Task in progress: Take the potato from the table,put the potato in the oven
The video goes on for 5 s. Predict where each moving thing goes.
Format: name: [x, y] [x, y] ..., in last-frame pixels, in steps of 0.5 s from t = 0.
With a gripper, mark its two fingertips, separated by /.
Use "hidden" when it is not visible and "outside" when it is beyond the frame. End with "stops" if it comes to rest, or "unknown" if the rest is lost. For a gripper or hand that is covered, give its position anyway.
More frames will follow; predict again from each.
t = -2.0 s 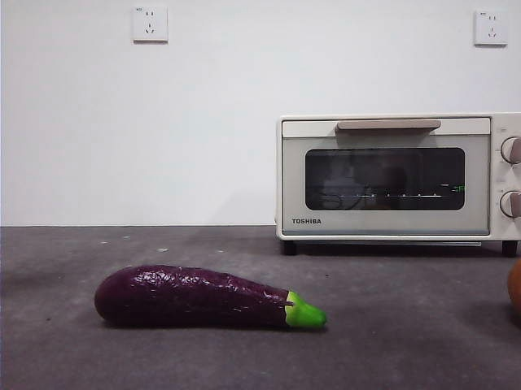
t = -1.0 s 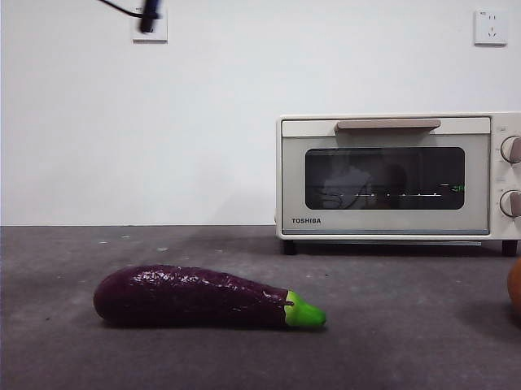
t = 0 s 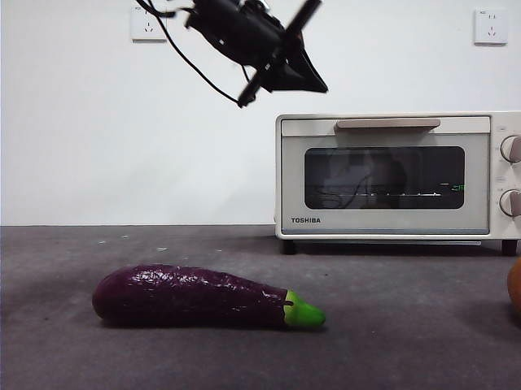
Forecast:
toaster oven door: [386, 176] [386, 176] [386, 176] [386, 176] [388, 177] [395, 183] [402, 193] [404, 198] [409, 209] [413, 238] [413, 243]
left gripper: [325, 92]/[328, 89] [354, 113]/[357, 110] [360, 117]/[364, 114] [362, 120]/[366, 117] [366, 124]/[371, 121] [385, 142]/[390, 138] [396, 173]/[401, 170] [393, 187]/[399, 184] [382, 201]/[387, 198] [370, 208]/[375, 206] [390, 203]/[395, 200]

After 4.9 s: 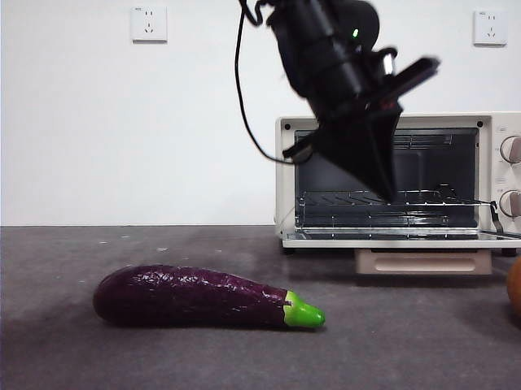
brown potato: [515, 286] [515, 286] [515, 286] [515, 286] [515, 286] [515, 286] [517, 290] [507, 227] [420, 147] [387, 179] [379, 178]
right gripper: outside outside outside outside [519, 175]/[519, 183] [488, 269]/[519, 273] [505, 296]/[519, 298] [488, 233]/[517, 241] [388, 142]/[448, 160] [360, 174]/[412, 190] [353, 172]/[402, 190]

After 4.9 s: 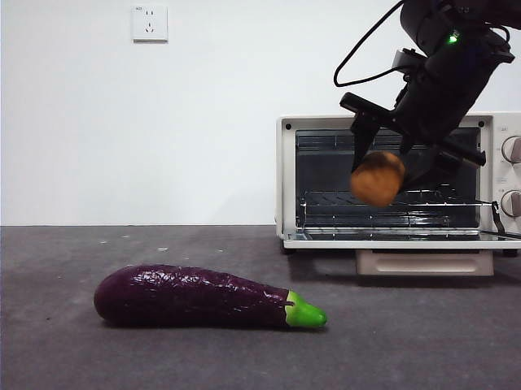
brown potato: [378, 179] [383, 175] [387, 172] [385, 175] [379, 180] stops
left gripper: outside outside outside outside outside outside outside outside [248, 151]/[252, 148] [257, 244]/[261, 240] [267, 262]/[271, 258]
right gripper: [352, 173]/[401, 192] [357, 170]/[405, 187] [362, 168]/[409, 182] [359, 170]/[409, 185] [361, 148]/[428, 170] [390, 68]/[472, 87] outside outside outside outside outside

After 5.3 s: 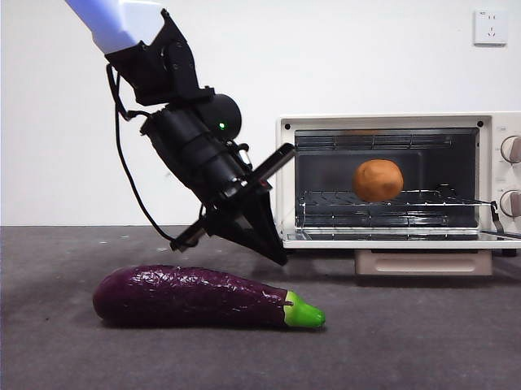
brown potato: [379, 181] [379, 181] [379, 178] [378, 168] [372, 167] [367, 174] stops
toaster oven door: [413, 243] [413, 243] [415, 233] [409, 199] [399, 182] [391, 176] stops
left gripper: [282, 265]/[287, 262] [291, 280]/[295, 277] [296, 259]/[299, 255] [315, 223]/[318, 219] [323, 192]/[326, 188] [329, 164]/[331, 161] [315, 155]/[316, 152] [303, 31]/[305, 28] outside outside outside

